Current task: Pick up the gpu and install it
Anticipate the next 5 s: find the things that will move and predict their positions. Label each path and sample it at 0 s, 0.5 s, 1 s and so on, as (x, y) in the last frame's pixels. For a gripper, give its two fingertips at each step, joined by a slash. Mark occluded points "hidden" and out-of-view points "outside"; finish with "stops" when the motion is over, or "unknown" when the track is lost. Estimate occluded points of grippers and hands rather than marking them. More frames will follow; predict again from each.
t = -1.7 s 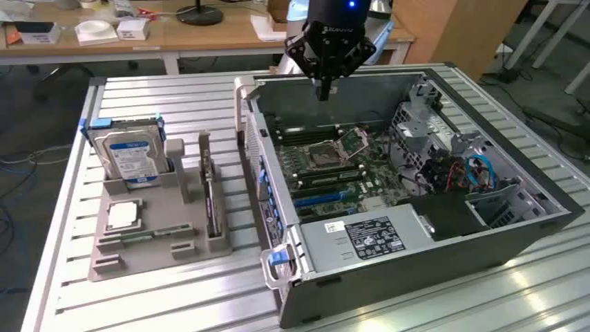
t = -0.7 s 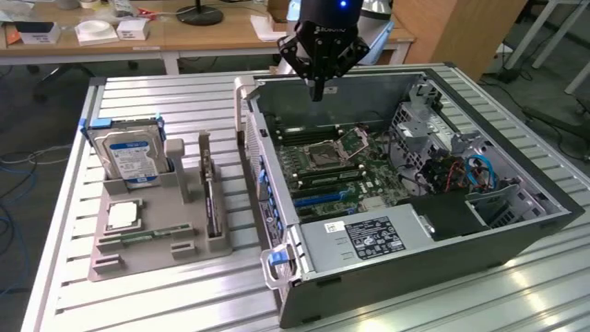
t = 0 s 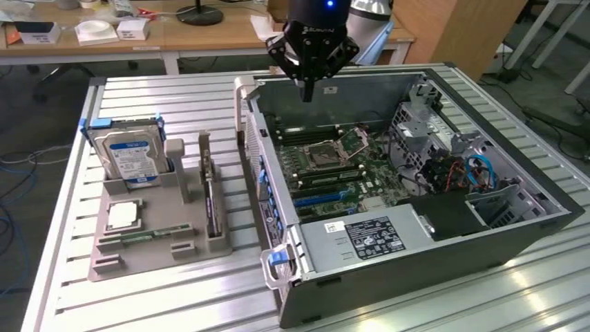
gripper: (305, 101)/(305, 101) (295, 102)/(295, 102) (283, 103)/(283, 103) (272, 104)/(271, 104) (261, 105)/(261, 105) (250, 106)/(250, 106) (235, 108)/(235, 108) (220, 109)/(220, 109) (208, 110)/(207, 110) (196, 111)/(196, 111) (189, 112)/(189, 112)

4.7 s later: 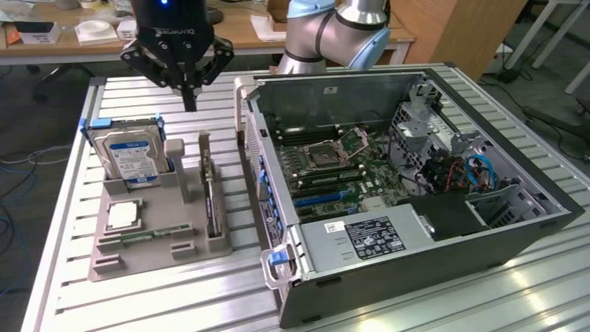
gripper: (192, 112)/(192, 112) (189, 112)/(189, 112) (189, 112)/(189, 112) (191, 112)/(186, 112) (198, 111)/(179, 112) (197, 112)/(178, 113) (197, 112)/(178, 114) (197, 117)/(178, 120) (198, 122)/(179, 124) (199, 126)/(180, 128) (199, 129)/(180, 132)

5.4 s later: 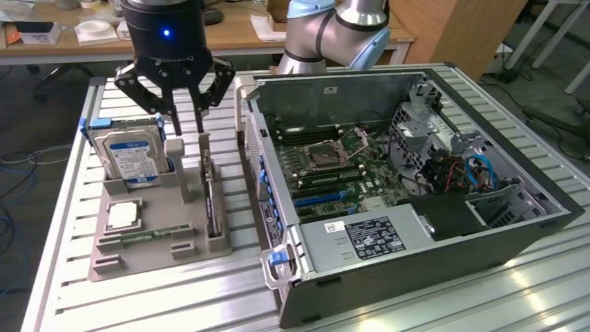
gripper: (200, 132)/(181, 135) (200, 137)/(181, 140) (201, 141)/(182, 144) (201, 146)/(183, 149) (202, 150)/(183, 153) (203, 154)/(184, 157) (203, 159)/(185, 162) (204, 163)/(186, 166) (205, 167)/(186, 171) (205, 171)/(187, 175) (205, 174)/(187, 178)

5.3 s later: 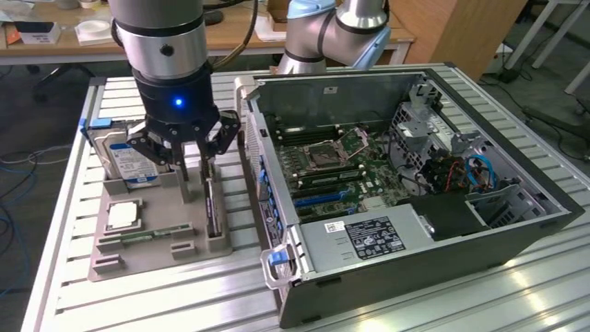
gripper: (206, 176)/(188, 179) (207, 178)/(189, 181) (207, 179)/(189, 182) (207, 179)/(189, 182) (209, 181)/(191, 184) (209, 183)/(192, 186) (212, 183)/(189, 187) (215, 183)/(187, 188) (215, 187)/(188, 191) (216, 191)/(189, 194) (217, 194)/(190, 197)

